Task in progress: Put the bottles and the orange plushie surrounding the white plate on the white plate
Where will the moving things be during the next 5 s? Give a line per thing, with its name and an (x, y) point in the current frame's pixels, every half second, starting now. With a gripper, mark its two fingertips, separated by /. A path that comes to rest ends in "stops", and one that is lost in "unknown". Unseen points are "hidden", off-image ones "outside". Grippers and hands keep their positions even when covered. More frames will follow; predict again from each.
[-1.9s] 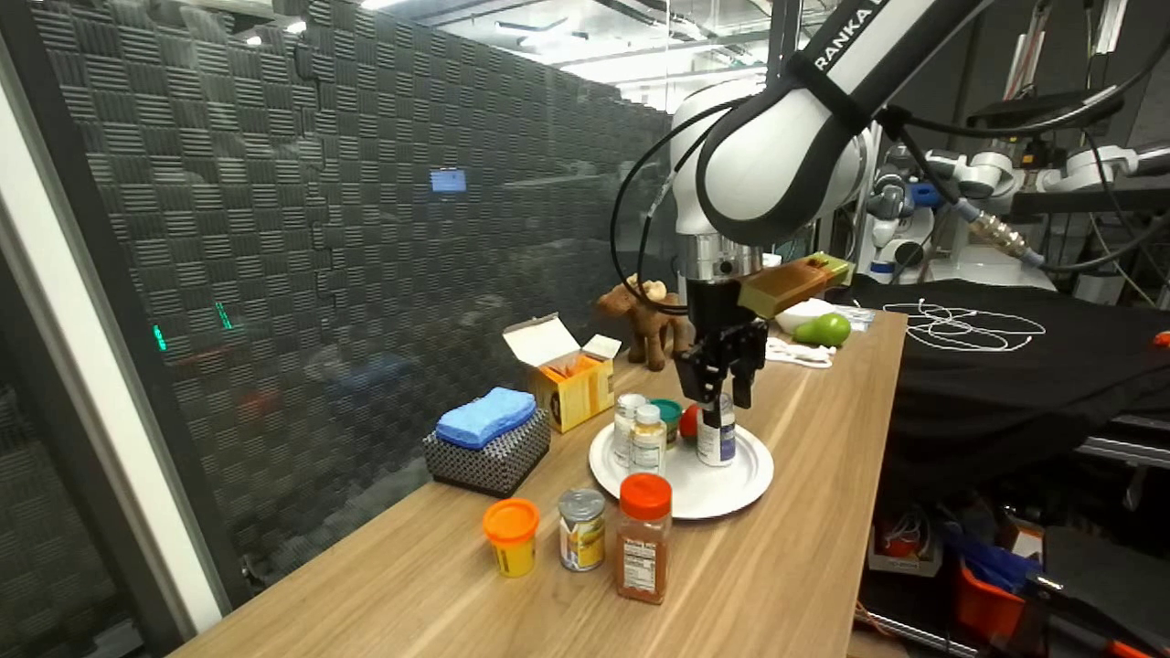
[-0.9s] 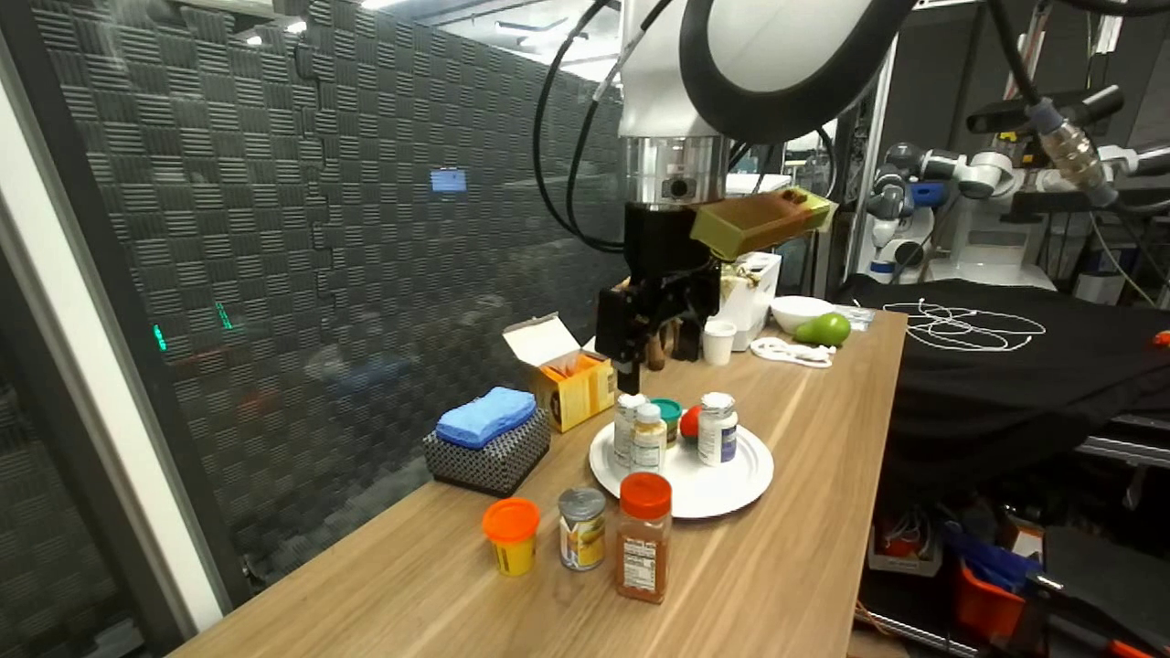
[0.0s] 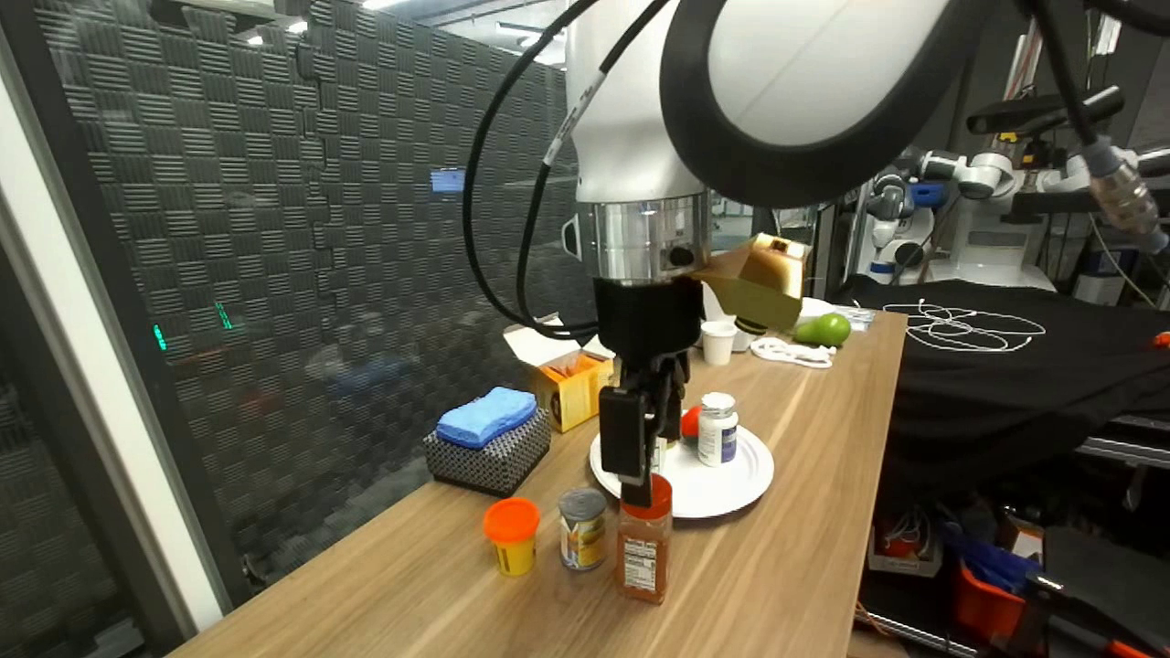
spice bottle with red lid: (643, 539) (643, 539) (642, 539) (641, 534) (649, 505) (678, 459) (699, 437) (701, 436) (691, 432) (682, 425) (680, 426)
gripper: (667, 437)/(639, 498) (667, 462)/(649, 526) (661, 480)/(650, 527) (656, 486)/(647, 520) (661, 457)/(645, 486) (699, 415)/(678, 437) (724, 395)/(702, 412) (725, 407)/(702, 421) (710, 400)/(684, 412) (703, 398)/(676, 410) (707, 382)/(656, 402)

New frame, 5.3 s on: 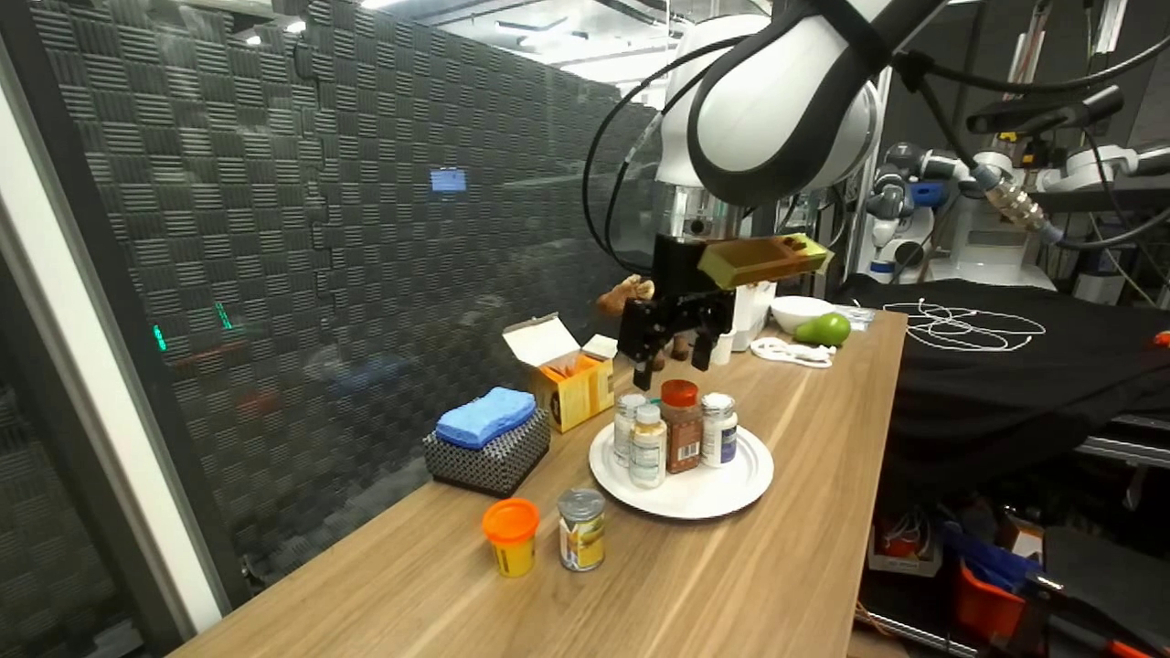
gripper: (698, 370)/(645, 388) (645, 371)/(592, 403) (587, 412)/(553, 476) (536, 449)/(526, 517) (520, 496)/(518, 566) (511, 502)/(507, 568) (506, 497)/(501, 564) (497, 490)/(492, 557) (505, 466)/(499, 528) (527, 470)/(525, 529) (534, 482)/(535, 542)

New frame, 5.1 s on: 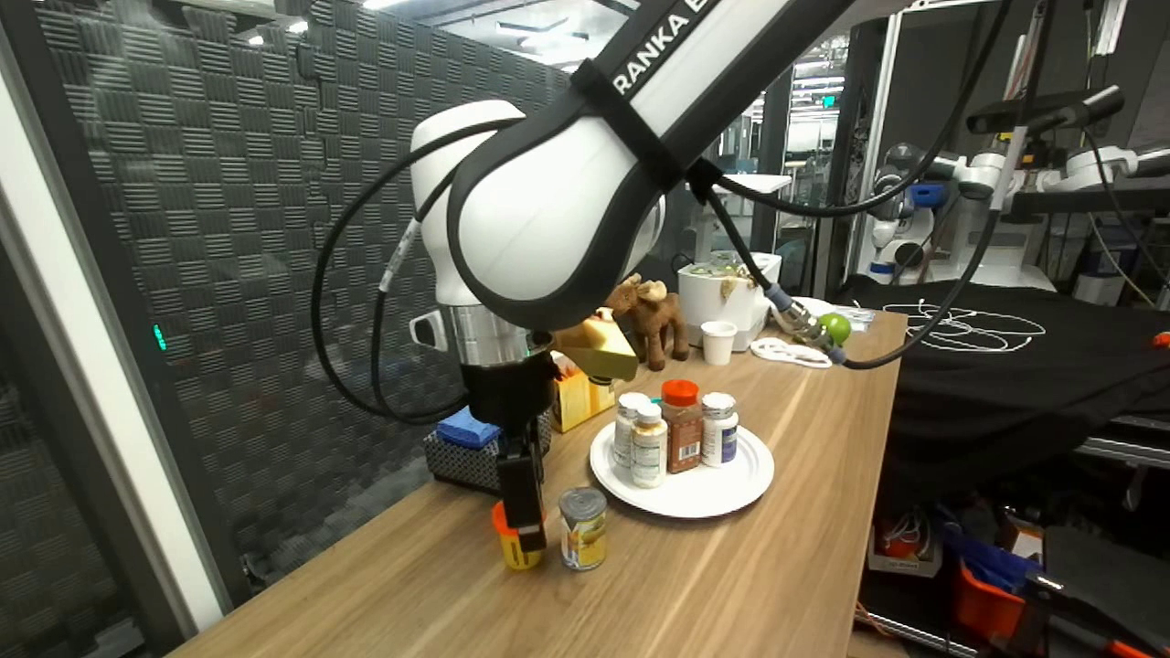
yellow tub with orange lid: (519, 532) (519, 532) (519, 532) (516, 530) (510, 506) (518, 448) (593, 404) (662, 387) (693, 411) (710, 435) (713, 457)
gripper: (533, 484)/(535, 544) (524, 483)/(523, 542) (522, 500)/(520, 536) (521, 501)/(519, 535) (515, 484)/(505, 516) (520, 413)/(497, 439) (602, 360)/(574, 379) (678, 361)/(652, 383) (721, 388)/(696, 407) (722, 414)/(697, 432) (728, 435)/(704, 453)

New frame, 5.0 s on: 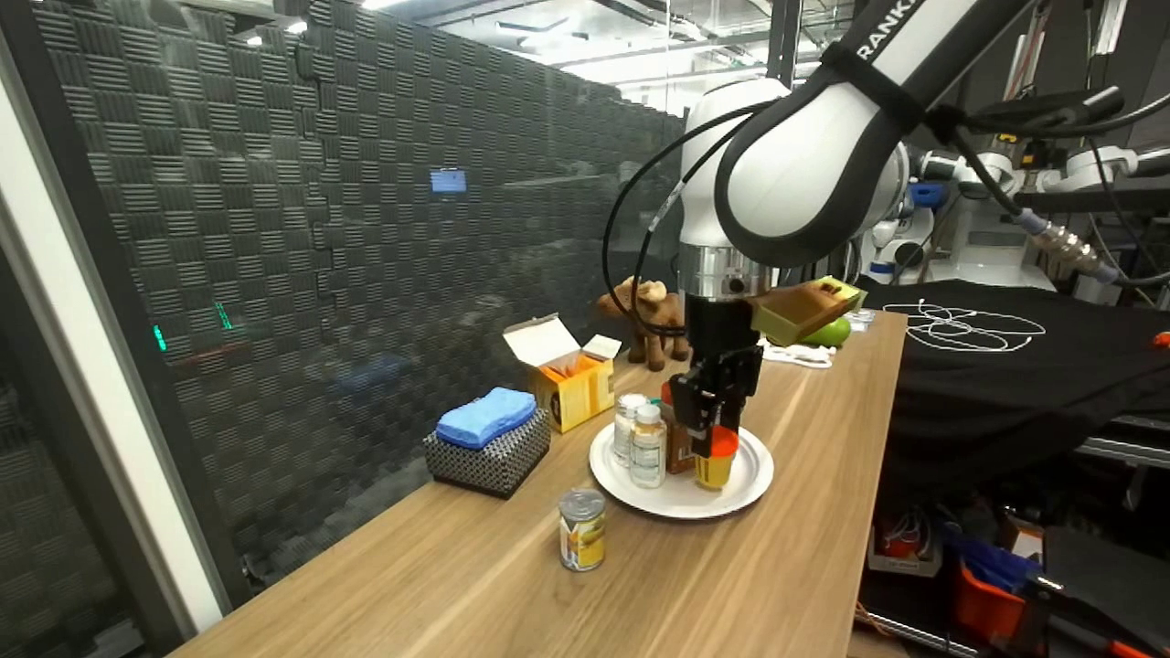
gripper: (728, 435)/(704, 453) (729, 441)/(706, 459) (741, 433)/(706, 461) (756, 405)/(714, 435) (718, 403)/(656, 427) (651, 416)/(571, 435) (631, 462)/(548, 487) (618, 488)/(535, 517) (619, 488)/(541, 515) (600, 504)/(560, 517) (599, 493)/(561, 505)

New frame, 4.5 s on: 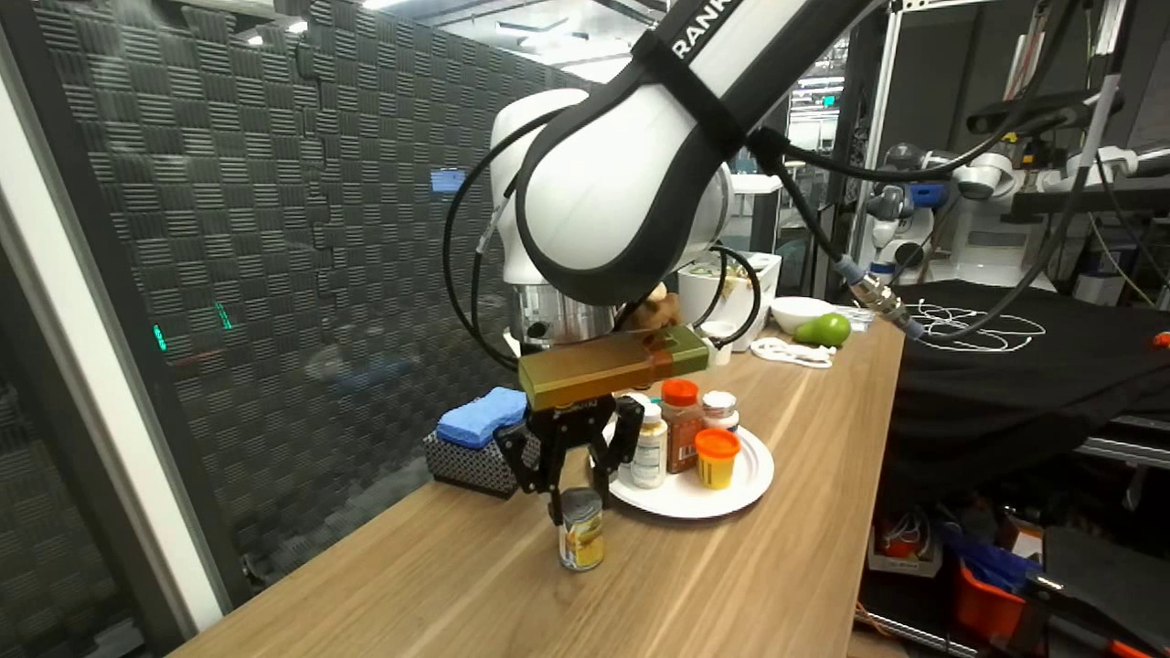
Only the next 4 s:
small can with yellow label: (581, 530) (580, 520) (610, 499) (643, 478) (670, 463) (680, 464) stops
gripper: (600, 504)/(560, 518) (598, 495)/(561, 507) (631, 457)/(595, 466) (684, 458)/(649, 465) (688, 441)/(655, 444) (701, 439)/(668, 442) (710, 445)/(674, 449) (729, 430)/(654, 438) (745, 390)/(669, 406)

